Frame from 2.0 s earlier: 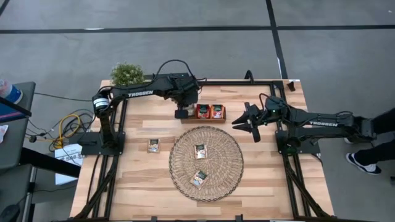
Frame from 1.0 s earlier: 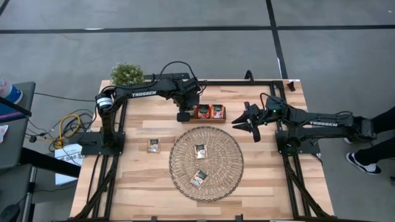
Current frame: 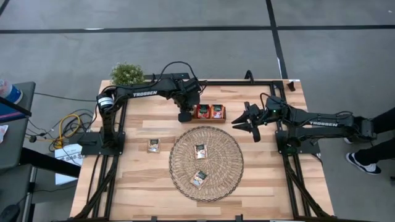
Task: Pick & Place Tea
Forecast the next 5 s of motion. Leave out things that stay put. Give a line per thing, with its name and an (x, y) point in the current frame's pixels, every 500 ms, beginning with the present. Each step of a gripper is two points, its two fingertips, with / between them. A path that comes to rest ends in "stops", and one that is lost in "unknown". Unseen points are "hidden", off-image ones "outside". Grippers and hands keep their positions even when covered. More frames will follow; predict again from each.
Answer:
beige tea bag: (154, 146) (154, 146) (154, 146) (154, 146) (154, 146) hidden hidden hidden (162, 128) hidden hidden
robot's left gripper: (190, 109)/(190, 110) (186, 103)/(187, 106) (161, 121)/(162, 124) (155, 132)/(156, 136) (155, 139)/(155, 142) (153, 141)/(153, 145) (154, 142)/(154, 144) (154, 140)/(154, 140) (153, 132)/(153, 132) (176, 110)/(176, 110) (189, 109)/(189, 109)

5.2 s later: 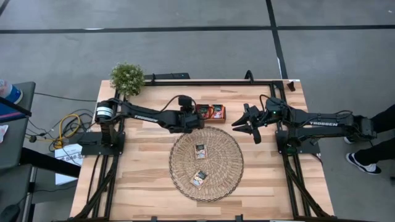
robot's left gripper: (190, 108)/(190, 108) (190, 104)/(190, 104) (191, 104)/(191, 104) (189, 107)/(189, 107) (190, 109)/(190, 109) (190, 109)/(190, 110) (191, 104)/(191, 107) (197, 96)/(198, 101) (198, 144)/(198, 149) (200, 140)/(201, 144) (203, 143)/(203, 148)

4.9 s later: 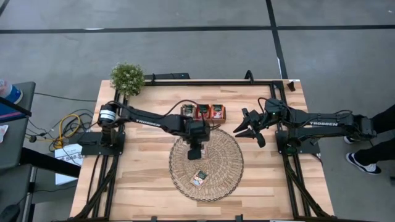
beige tea bag: (201, 151) (201, 151) (201, 151) (201, 151) (200, 147) (199, 135) hidden hidden hidden hidden hidden
robot's left gripper: (202, 143)/(202, 147) (200, 145)/(201, 150) (199, 143)/(200, 148) (198, 145)/(199, 148) (198, 145)/(198, 145) (197, 123)/(197, 123) (190, 106)/(190, 106) (188, 105)/(188, 105) (188, 106)/(188, 106) (190, 107)/(190, 107) (190, 111)/(190, 111)

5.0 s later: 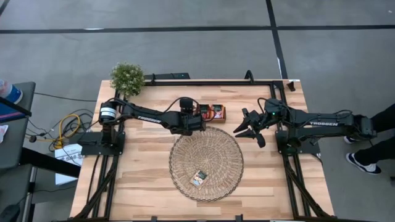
robot's left gripper: (190, 111)/(190, 111) (190, 111)/(190, 111) (190, 111)/(190, 113) (190, 103)/(190, 107) (199, 148)/(198, 153) (202, 163)/(199, 168) (206, 168)/(204, 173) (206, 170)/(203, 174) (202, 170)/(200, 174) (200, 170)/(199, 173) (200, 170)/(200, 170)

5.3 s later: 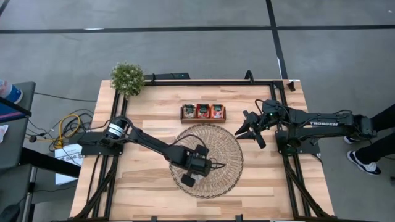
beige tea bag: (198, 176) (195, 172) (193, 166) hidden hidden (189, 112) stops
robot's left gripper: (202, 168)/(202, 168) (198, 164)/(198, 164) (195, 156)/(195, 156) (195, 138)/(195, 138) (192, 112)/(192, 112) (190, 106)/(190, 106) (189, 107)/(189, 107) (190, 109)/(190, 109) (189, 110)/(189, 110) stops

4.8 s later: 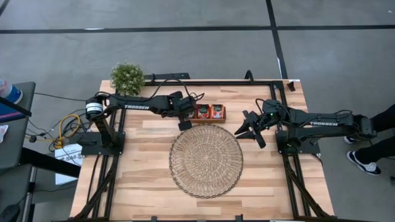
robot's left gripper: (187, 111)/(187, 111) (185, 109)/(186, 111) (184, 111)/(185, 115) (180, 108)/(181, 112) (156, 109)/(159, 113) (152, 124)/(154, 127) (159, 122)/(162, 125) (153, 116)/(156, 118) (150, 119)/(153, 121) stops
robot's right gripper: (236, 138)/(234, 135) (236, 138)/(234, 135) (236, 138)/(234, 135) (236, 138)/(234, 135) (240, 142)/(238, 139) (246, 144)/(244, 141) (251, 142)/(248, 138) (258, 142)/(255, 139) (261, 145)/(258, 142) (256, 143)/(254, 140) (256, 144)/(253, 141)

